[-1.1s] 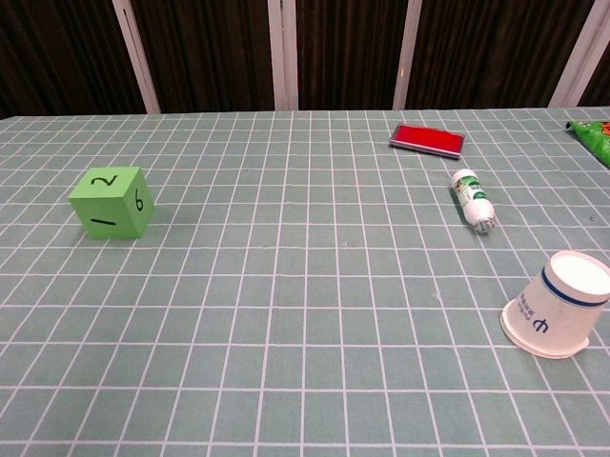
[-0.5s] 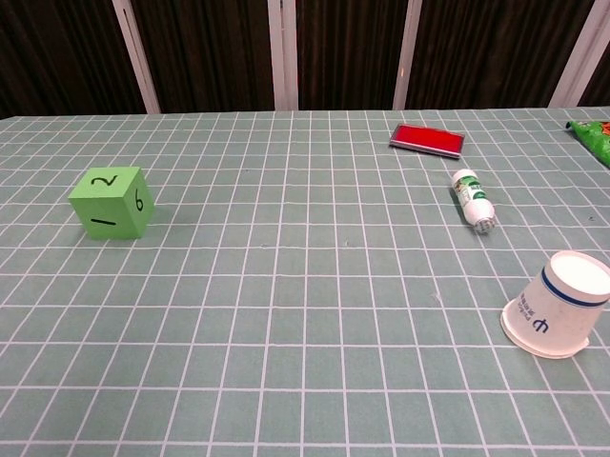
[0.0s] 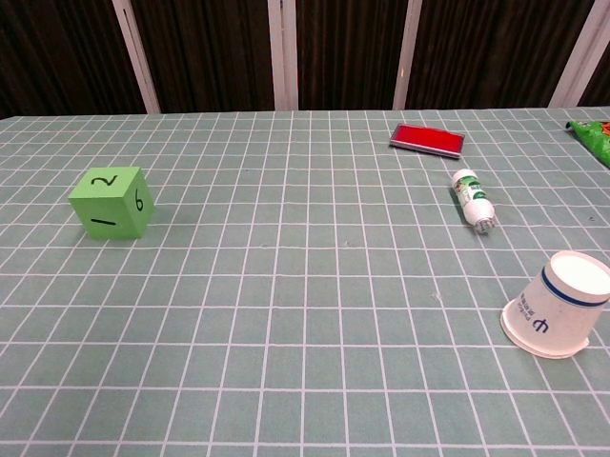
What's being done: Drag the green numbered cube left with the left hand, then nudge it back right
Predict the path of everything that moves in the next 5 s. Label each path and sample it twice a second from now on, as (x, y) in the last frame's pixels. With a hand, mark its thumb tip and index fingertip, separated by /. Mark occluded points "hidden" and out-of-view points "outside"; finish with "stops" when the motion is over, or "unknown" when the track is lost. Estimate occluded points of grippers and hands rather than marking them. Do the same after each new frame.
green numbered cube: (112, 202) (112, 202) (112, 202) (112, 202) (112, 202) (97, 203) (76, 205) (53, 207) (34, 202) (14, 200) (34, 192)
left robot hand: outside outside (56, 143)/(98, 120) (116, 183)/(149, 168) (116, 196)/(147, 181) (94, 192)/(125, 176) (63, 189)/(95, 173) (29, 190)/(61, 173) (0, 188)/(20, 168) outside outside

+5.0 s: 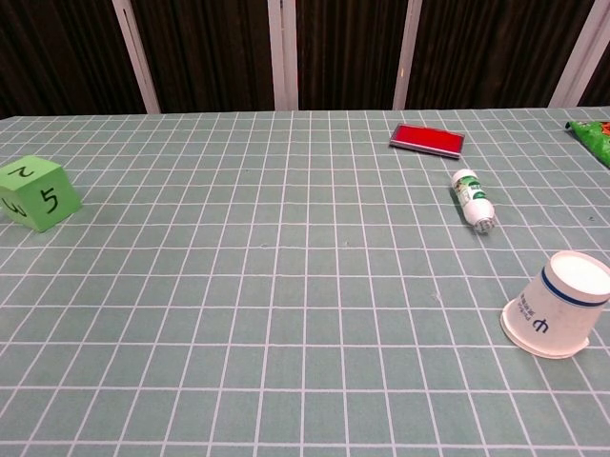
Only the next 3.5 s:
green numbered cube: (34, 192) (34, 192) (34, 192) (35, 193) (41, 194) (56, 195) (79, 193) (79, 193)

